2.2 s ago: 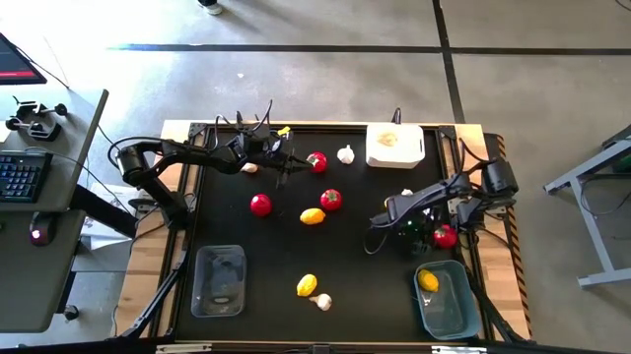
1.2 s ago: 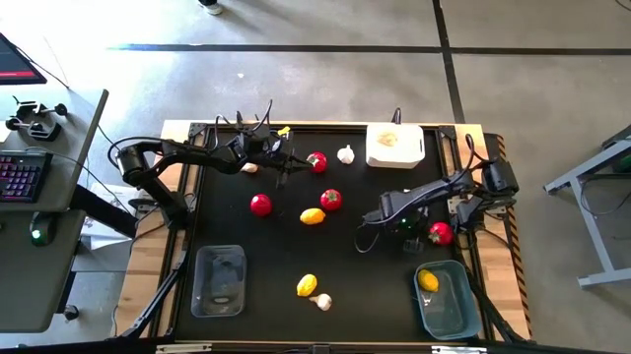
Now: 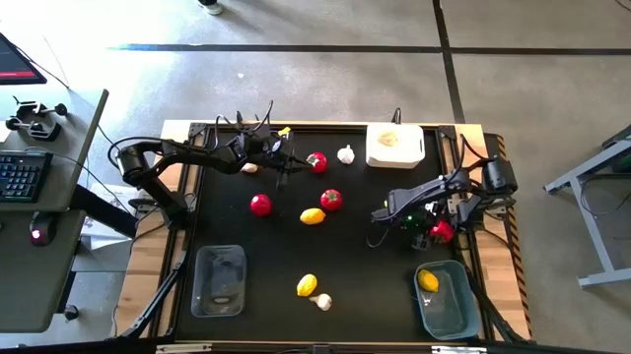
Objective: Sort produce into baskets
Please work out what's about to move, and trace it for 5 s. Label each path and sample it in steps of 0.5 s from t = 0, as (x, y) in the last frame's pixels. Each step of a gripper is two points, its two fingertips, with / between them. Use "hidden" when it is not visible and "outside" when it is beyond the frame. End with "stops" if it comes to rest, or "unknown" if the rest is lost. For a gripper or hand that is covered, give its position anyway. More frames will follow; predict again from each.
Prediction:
red tomato: (442, 232) (432, 232) (423, 232) (379, 222) (346, 189) (336, 171) (333, 168) (330, 166) (328, 169) (318, 177) (304, 188)
left gripper: (313, 164)/(312, 166) (313, 164)/(312, 166) (313, 164)/(312, 166) (312, 165)/(311, 167) (313, 167)/(311, 172) (317, 165)/(315, 176) (322, 160)/(320, 176) (327, 157)/(325, 177) (326, 159)/(323, 179) (316, 167)/(312, 187) (302, 178)/(297, 197)
right gripper: (443, 222)/(434, 241) (434, 223)/(426, 241) (425, 223)/(418, 241) (383, 214)/(378, 231) (353, 183)/(346, 200) (345, 167)/(334, 181) (342, 164)/(332, 179) (340, 163)/(329, 177) (338, 163)/(327, 180) (333, 163)/(323, 182) (326, 164)/(319, 181)

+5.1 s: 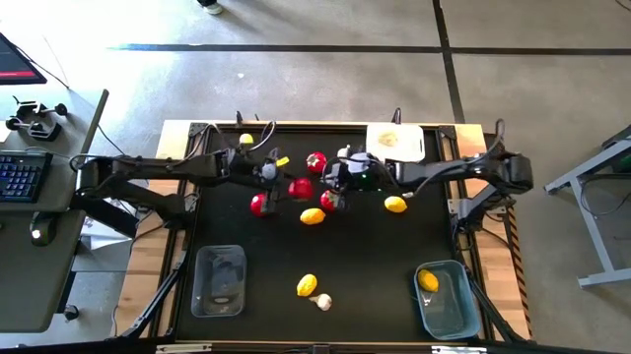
red tomato: (301, 190) (272, 214) (242, 243) hidden hidden hidden hidden hidden hidden hidden (231, 262)
left gripper: (300, 180)/(294, 199) (273, 206)/(265, 223) (246, 237)/(233, 249) (233, 261)/(217, 269) (234, 264)/(218, 272) (235, 263)/(218, 272) (236, 261)/(217, 271) (238, 258)/(216, 271) (239, 258)/(216, 271) (253, 216)/(237, 231) (261, 171)/(250, 185)
right gripper: (324, 164)/(318, 181) (319, 165)/(314, 180) (315, 166)/(311, 178) (314, 165)/(311, 173) (314, 165)/(312, 172) (314, 165)/(312, 172) (314, 165)/(312, 172) (314, 165)/(312, 172) (314, 165)/(312, 172) (311, 167)/(309, 171) (310, 165)/(308, 168)

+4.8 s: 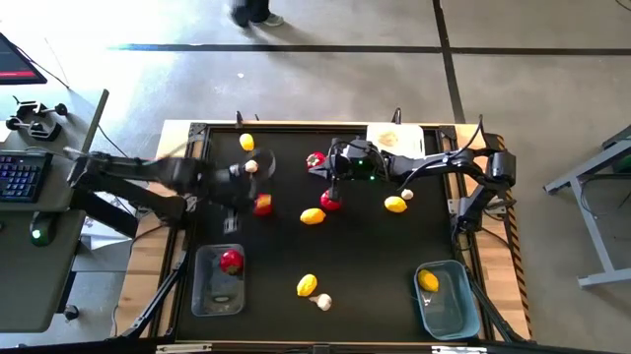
yellow lemon: (246, 142) hidden hidden hidden hidden hidden (256, 133) (286, 145) (295, 155) (303, 155) (311, 155)
left gripper: (261, 192)/(249, 206) (261, 143)/(250, 155) (254, 134)/(239, 147) (255, 137)/(239, 146) (254, 138)/(240, 145) (253, 137)/(240, 144) (260, 128)/(250, 139) (281, 144)/(285, 154) (292, 155)/(295, 165) (294, 154)/(297, 165) (296, 153)/(298, 164)
right gripper: (310, 168)/(308, 171) (310, 160)/(309, 163) (315, 155)/(314, 158) (318, 155)/(317, 158) (318, 155)/(317, 158) (318, 155)/(317, 158) (315, 156)/(314, 159) (318, 156)/(318, 159) (307, 145)/(305, 161) (309, 145)/(306, 161) (312, 145)/(307, 161)

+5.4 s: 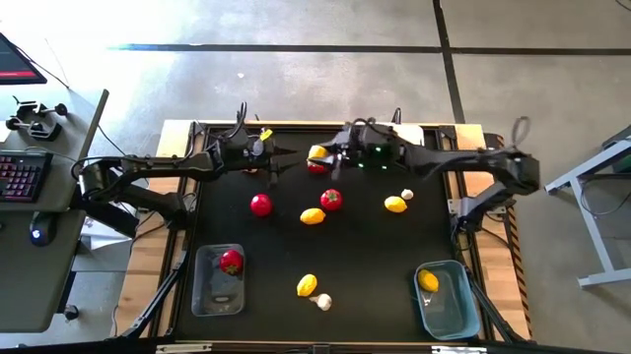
yellow lemon: (317, 155) (369, 203) (420, 251) (442, 273) (443, 277) (445, 281) stops
left gripper: (298, 151)/(300, 163) (299, 153)/(300, 165) (299, 155)/(300, 167) (300, 155)/(300, 168) (300, 155)/(300, 168) (300, 155)/(301, 167) (302, 158)/(303, 164) (298, 158)/(298, 160) (292, 152)/(292, 154) stops
right gripper: (314, 145)/(308, 160) (369, 194)/(361, 207) (423, 243)/(414, 254) (445, 264)/(434, 274) (447, 267)/(433, 278) (448, 270)/(431, 281) (432, 258)/(418, 269) (384, 212)/(373, 223) (353, 166)/(341, 178) (351, 151)/(338, 162) (356, 144)/(344, 154)

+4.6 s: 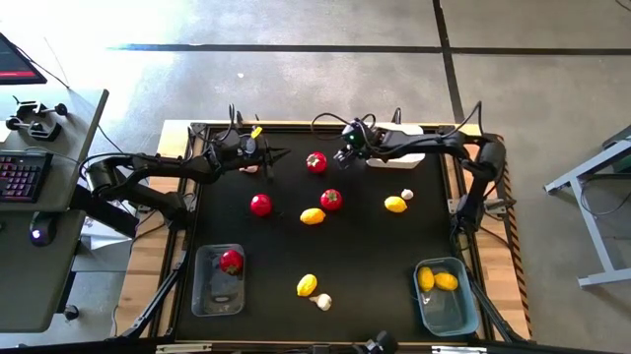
white garlic bulb: hidden hidden (356, 138) hidden hidden hidden (386, 145) stops
left gripper: (291, 149)/(291, 151) (291, 150)/(291, 152) (291, 150)/(291, 152) (291, 150)/(291, 152) (295, 159)/(294, 163) (300, 170)/(298, 175) (320, 176)/(313, 190) (334, 187)/(323, 200) stops
right gripper: (352, 151)/(338, 161) (357, 142)/(345, 152) (368, 138)/(356, 148) (387, 143)/(375, 153) (389, 145)/(377, 156) (388, 146)/(376, 159) (375, 162)/(367, 174) (373, 167)/(366, 178) stops

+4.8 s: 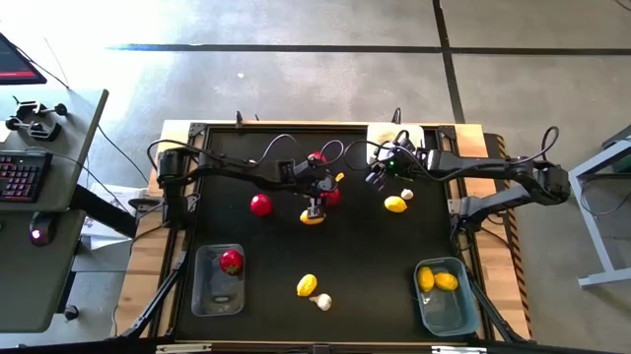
red tomato: (329, 197) (331, 205) (331, 202) (333, 202) (338, 203) (339, 204) (335, 196) (313, 202) (269, 234) hidden hidden
left gripper: (335, 189)/(323, 203) (332, 191)/(320, 201) (334, 190)/(321, 203) (337, 191)/(324, 207) (340, 193)/(329, 210) (341, 195)/(331, 210) (337, 189)/(327, 202) (314, 194)/(304, 207) (264, 234)/(251, 246) (228, 268)/(211, 276) (226, 269)/(209, 277)

